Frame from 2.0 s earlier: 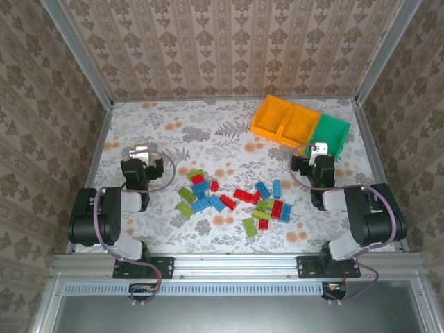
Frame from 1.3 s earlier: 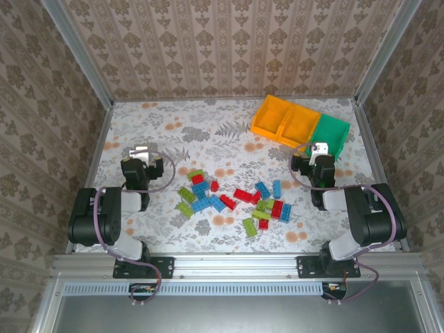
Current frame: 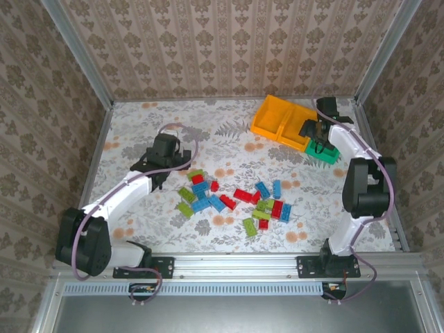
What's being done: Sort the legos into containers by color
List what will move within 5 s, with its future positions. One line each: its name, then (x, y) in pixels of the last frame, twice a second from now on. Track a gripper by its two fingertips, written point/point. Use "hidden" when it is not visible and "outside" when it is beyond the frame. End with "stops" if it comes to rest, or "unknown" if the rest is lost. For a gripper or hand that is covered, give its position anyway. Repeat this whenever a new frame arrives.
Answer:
orange bin: (271, 117) (269, 116) (239, 126) (230, 133) (220, 140) stops
orange bin: (298, 127) (297, 127) (268, 130) (259, 135) (250, 140) stops
green bin: (327, 138) (326, 139) (299, 135) (290, 138) (282, 141) stops
robot's left gripper: (158, 152)/(183, 154) (158, 167)/(183, 166) (157, 170)/(181, 169) (161, 180)/(185, 176) (159, 183)/(182, 177) (143, 189)/(164, 177) (144, 188)/(165, 176) (144, 189)/(165, 177) (147, 189)/(168, 178) (165, 184)/(188, 180) (183, 176)/(205, 178)
robot's right gripper: (306, 133)/(325, 142) (300, 139)/(311, 143) (281, 142)/(286, 143) (263, 151)/(271, 151) (248, 145)/(269, 144) (194, 182)/(212, 172) (193, 183)/(211, 174) (195, 182)/(205, 178) (204, 174)/(213, 171) (267, 144)/(277, 145) (284, 146)/(293, 148)

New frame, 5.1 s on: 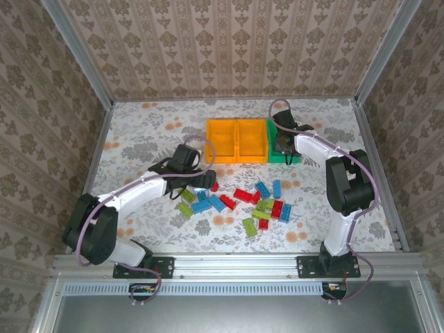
small red brick: (214, 186) (214, 186) hidden hidden hidden hidden (277, 139) (281, 139) (279, 146) (279, 146) hidden
long blue brick: (277, 189) (277, 189) (277, 189) (277, 189) (277, 189) (277, 189) (277, 189) (277, 189) (277, 189) (274, 182) (268, 166)
robot's left gripper: (189, 175)/(211, 178) (208, 177)/(224, 182) (209, 179)/(222, 184) (212, 182)/(221, 186) (216, 182)/(221, 184) (241, 148)/(246, 150) (273, 136)/(276, 136) (280, 130)/(285, 129) (270, 134)/(282, 133) (237, 135)/(251, 133) (212, 148)/(228, 147)
robot's right gripper: (282, 147)/(293, 149) (278, 149)/(296, 153) (277, 147)/(296, 152) (282, 146)/(302, 153) (289, 148)/(309, 155) (293, 151)/(313, 159) (295, 160)/(314, 169) (283, 174)/(301, 182) (273, 186)/(287, 190) (275, 185)/(280, 186) (259, 151)/(264, 153)

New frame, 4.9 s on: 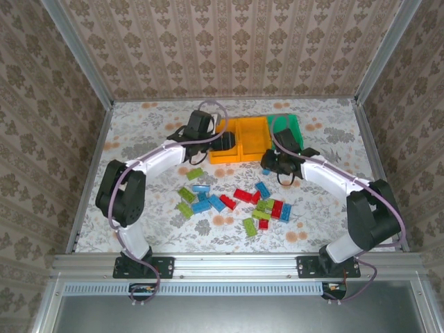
long blue brick: (268, 166) hidden hidden hidden hidden (255, 134) stops
lime green brick: (195, 174) (195, 174) (195, 174) (195, 174) (195, 174) (193, 173) (191, 172) (189, 171) (189, 171) (187, 171) (189, 163)
robot's left gripper: (217, 142)/(232, 141) (194, 164)/(211, 165) (181, 175)/(199, 174) (181, 178)/(201, 173) (185, 176)/(206, 170) (184, 177)/(202, 174) (180, 174)/(197, 173) (176, 175)/(196, 174) (177, 177)/(197, 173) (179, 176)/(194, 173) (183, 168)/(198, 166)
robot's right gripper: (265, 162)/(270, 164) (250, 133)/(256, 135) (250, 132)/(258, 135) (244, 136)/(258, 140) (248, 141)/(262, 145) (254, 141)/(269, 147) (258, 144)/(273, 150) (259, 145)/(274, 151) (259, 148)/(275, 154) (261, 147)/(276, 152) (265, 154)/(281, 159)

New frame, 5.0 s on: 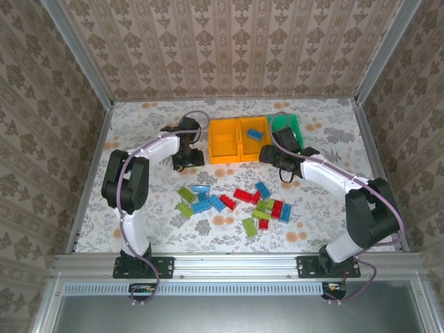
lime green brick: (189, 163) hidden hidden (221, 144) stops
lime green brick: (261, 215) (261, 215) (261, 215) hidden hidden hidden hidden hidden (221, 144) (216, 146) (215, 148)
lime green brick: (250, 227) (250, 227) (250, 227) (250, 227) (250, 227) (246, 227) (237, 229) stops
small red brick: (264, 224) (264, 224) (264, 224) (264, 224) (263, 225) (259, 226) (256, 226) stops
robot's left gripper: (183, 168)/(198, 165) (210, 140)/(225, 140) (223, 139)/(237, 138) (217, 140)/(234, 138) (214, 138)/(233, 135) (208, 142)/(227, 139) (202, 146)/(221, 143) (195, 155)/(215, 152) (180, 168)/(201, 166) (175, 180)/(196, 177) (188, 184)/(210, 185)
robot's right gripper: (265, 155)/(281, 159) (255, 181)/(271, 178) (255, 205)/(269, 198) (255, 213)/(270, 206) (255, 220)/(268, 212) (254, 220)/(263, 214) (254, 209)/(259, 205) (247, 171)/(252, 170) (222, 139)/(227, 141) (216, 131)/(224, 134) (221, 132)/(239, 137)

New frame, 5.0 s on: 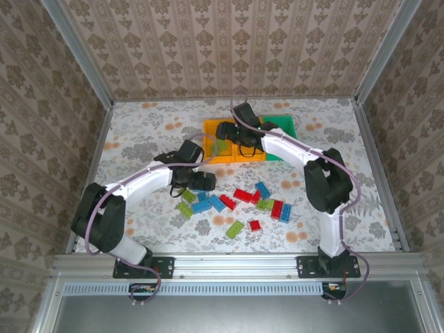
long blue brick: (201, 189) (201, 189) (201, 189) hidden hidden hidden hidden hidden (250, 148) stops
long blue brick: (262, 190) (262, 190) (262, 190) (262, 190) (262, 190) (262, 190) (262, 187) (261, 183) (260, 178) (254, 164) (247, 148)
robot's left gripper: (188, 184)/(210, 185) (190, 186)/(211, 188) (194, 187)/(209, 189) (200, 176)/(214, 178) (233, 140)/(246, 140) (244, 136)/(255, 135) (243, 133)/(259, 132) (224, 130)/(243, 127) (203, 135)/(222, 131) (180, 160)/(203, 158) (167, 185)/(191, 183)
robot's right gripper: (221, 132)/(238, 137) (268, 133)/(288, 141) (286, 139)/(307, 149) (299, 143)/(319, 154) (290, 164)/(309, 171) (265, 183)/(284, 183) (254, 186)/(273, 184) (255, 190)/(269, 187) (256, 181)/(264, 179) (255, 141)/(261, 143) (246, 130)/(256, 133)

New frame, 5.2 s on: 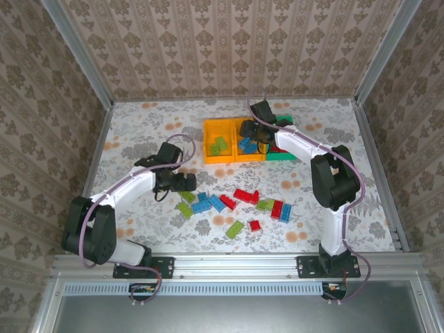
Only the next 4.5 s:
lime green brick: (187, 195) hidden hidden (187, 196) (187, 196) (186, 194) hidden hidden (222, 148) (222, 151)
robot's left gripper: (167, 187)/(190, 186) (175, 190)/(198, 196) (172, 191)/(194, 200) (176, 188)/(195, 197) (180, 191)/(197, 200) (181, 191)/(194, 197) (188, 167)/(201, 172) (209, 137)/(221, 139) (213, 136)/(228, 134) (206, 138)/(227, 133)
robot's right gripper: (245, 130)/(257, 134) (242, 130)/(260, 136) (243, 131)/(262, 136) (244, 130)/(263, 136) (246, 130)/(266, 137) (248, 130)/(267, 137) (250, 138)/(270, 143) (234, 175)/(252, 170) (226, 198)/(240, 191) (227, 208)/(237, 201)

